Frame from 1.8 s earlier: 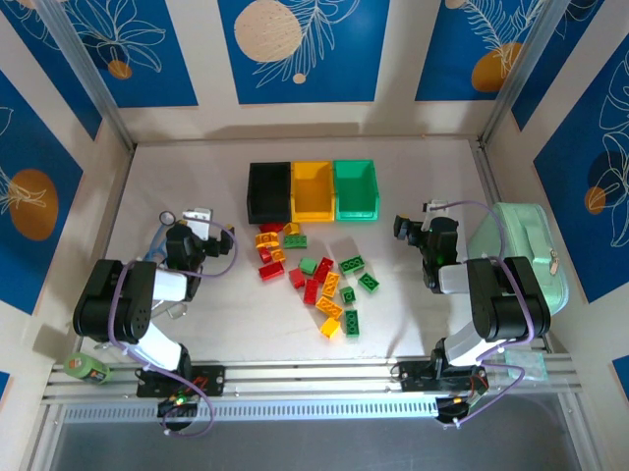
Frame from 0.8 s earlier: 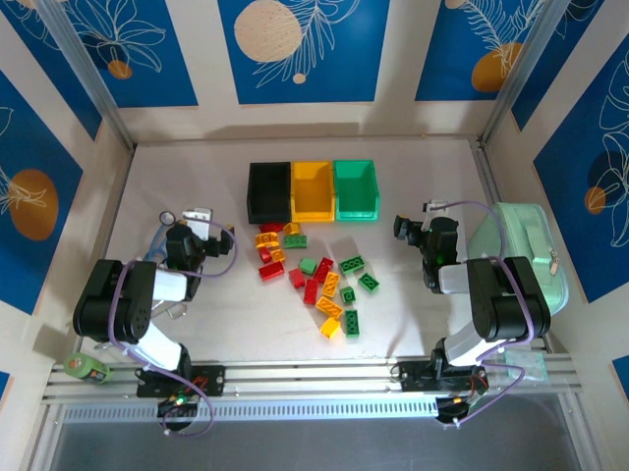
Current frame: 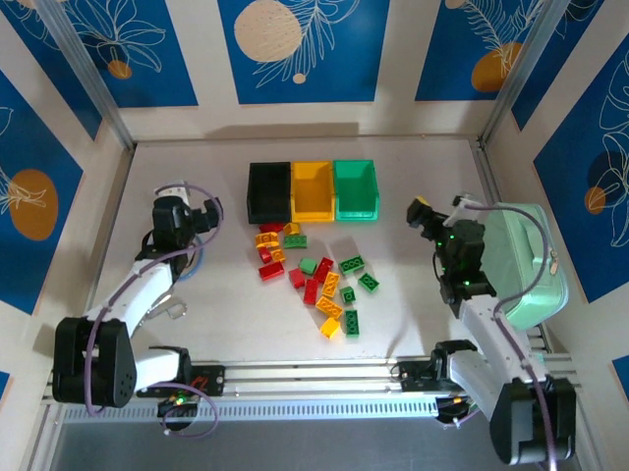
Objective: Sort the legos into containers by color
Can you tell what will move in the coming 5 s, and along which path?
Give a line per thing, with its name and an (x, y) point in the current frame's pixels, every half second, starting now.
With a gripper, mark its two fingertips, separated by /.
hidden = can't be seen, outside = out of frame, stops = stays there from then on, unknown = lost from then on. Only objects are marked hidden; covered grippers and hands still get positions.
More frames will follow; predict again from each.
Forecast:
yellow stepped lego brick: (267, 239) (267, 239) (267, 239) hidden hidden hidden hidden hidden hidden hidden (311, 177)
robot's left gripper: (178, 211)/(212, 202) (226, 230)/(260, 228) (238, 255)/(269, 250) (250, 241)/(279, 237) (254, 241)/(279, 237) (255, 245)/(276, 241) (254, 244)/(271, 241) (253, 236)/(269, 233) (258, 222)/(273, 219) (283, 193)/(297, 189) (297, 176)/(320, 170)
robot's right gripper: (420, 200)/(453, 210) (410, 219)/(436, 234) (364, 243)/(391, 248) (361, 248)/(389, 251) (362, 246)/(390, 250) (362, 245)/(389, 250) (362, 245)/(389, 250) (362, 242)/(388, 246) stops

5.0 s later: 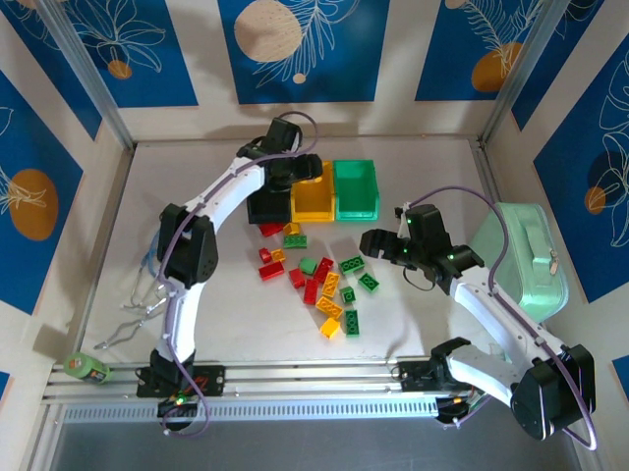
robot's left gripper: (298, 177)/(318, 172) (288, 185)/(315, 181) (263, 216)/(290, 213) (248, 242)/(274, 240) (243, 254)/(269, 252) (243, 255)/(269, 253) (243, 255)/(269, 253) (243, 255)/(267, 253) (240, 259)/(265, 257) (238, 265)/(263, 263) (242, 267)/(266, 266)
robot's right gripper: (366, 242)/(392, 248) (366, 243)/(392, 249) (354, 251)/(380, 255) (349, 264)/(372, 264) (354, 274)/(377, 272) (359, 283)/(382, 282) (362, 286)/(380, 286) (362, 289)/(375, 289) (354, 266)/(366, 265) (351, 224)/(363, 224) (353, 201)/(364, 201)

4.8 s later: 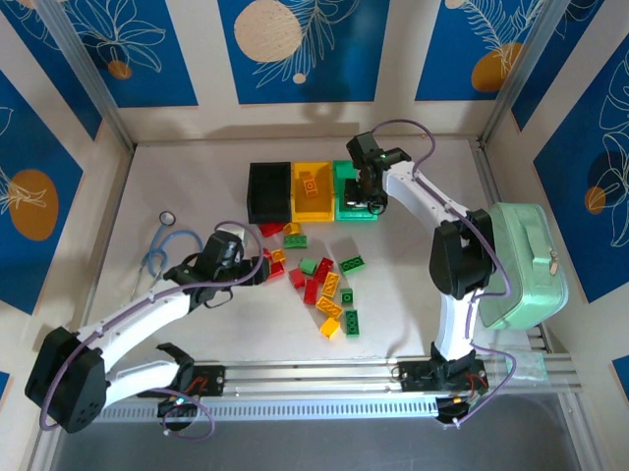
robot's left gripper: (240, 267)/(264, 266) (245, 269)/(270, 269) (267, 266)/(291, 270) (307, 268)/(331, 277) (327, 276)/(350, 285) (334, 287)/(355, 295) (341, 292)/(359, 299) (343, 292)/(361, 299) (345, 295)/(356, 299) (347, 288)/(357, 293) (345, 263)/(354, 267)
robot's right gripper: (353, 205)/(365, 205) (346, 191)/(373, 192) (345, 202)/(372, 202) (350, 218)/(378, 220) (363, 220)/(391, 224) (368, 229)/(395, 234) (373, 230)/(401, 236) (378, 231)/(405, 238) (375, 231)/(401, 238) (386, 228)/(413, 237) (400, 228)/(428, 241)

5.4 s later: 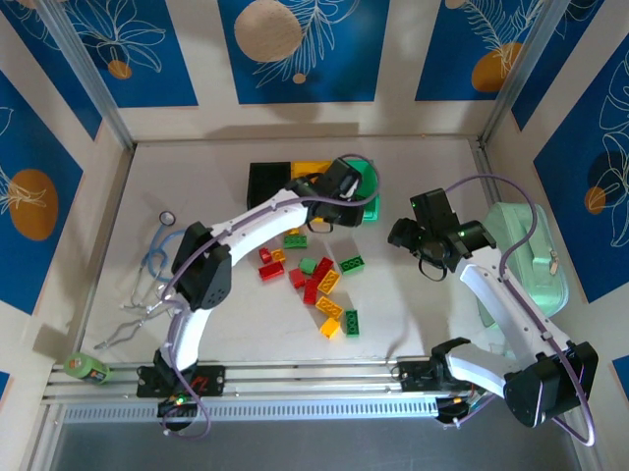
robot's left gripper: (347, 216)/(357, 218) (352, 187)/(363, 188) (341, 174)/(366, 175) (316, 185)/(341, 188) (262, 261)/(286, 266) (252, 265)/(277, 271) (257, 266)/(279, 271) (263, 270)/(279, 273) (267, 273)/(280, 275) (269, 252)/(284, 255) (265, 267)/(284, 270)
robot's right gripper: (401, 237)/(429, 250) (396, 241)/(424, 253) (388, 244)/(416, 255) (377, 248)/(406, 257) (362, 251)/(390, 256) (347, 254)/(375, 257) (347, 254)/(375, 256) (348, 254)/(376, 257) (348, 254)/(376, 257) stops

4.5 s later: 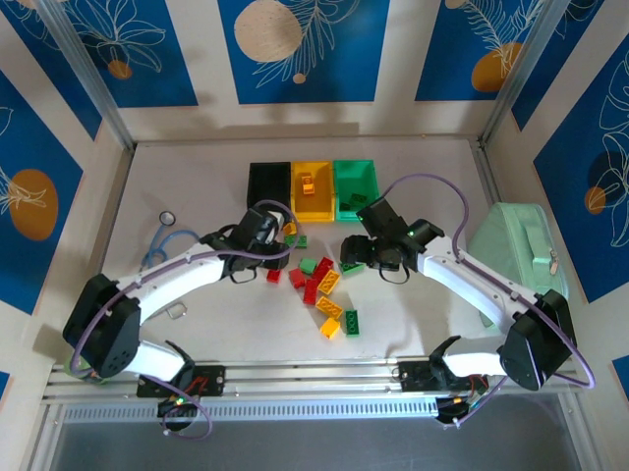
long red lego brick: (274, 272) (274, 272) hidden hidden hidden (271, 198) stops
robot's left gripper: (269, 252)/(284, 255) (265, 267)/(284, 271) (268, 272)/(280, 275) (271, 249)/(281, 251) (271, 202)/(281, 203) (262, 191)/(286, 193) (251, 217)/(273, 218) (252, 235)/(265, 233) (254, 236)/(265, 234) (256, 233)/(266, 230) (256, 230)/(266, 227)

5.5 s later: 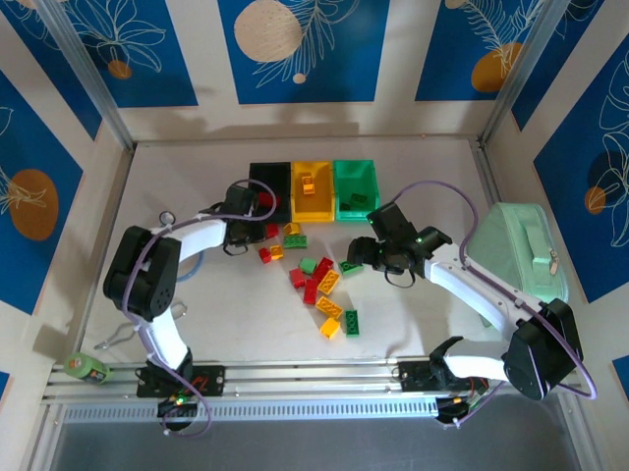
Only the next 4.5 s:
long red lego brick: (266, 232) (254, 247) (252, 251) (252, 251) (252, 251) (252, 250) (254, 243) (257, 224) (262, 208) (270, 196)
robot's left gripper: (251, 236)/(260, 234) (230, 254)/(242, 251) (234, 249)/(255, 245) (240, 242)/(263, 238) (238, 252)/(261, 246) (243, 250)/(260, 245) (241, 246)/(258, 241) (244, 226)/(260, 221) (251, 203)/(267, 197) (250, 181)/(274, 174)

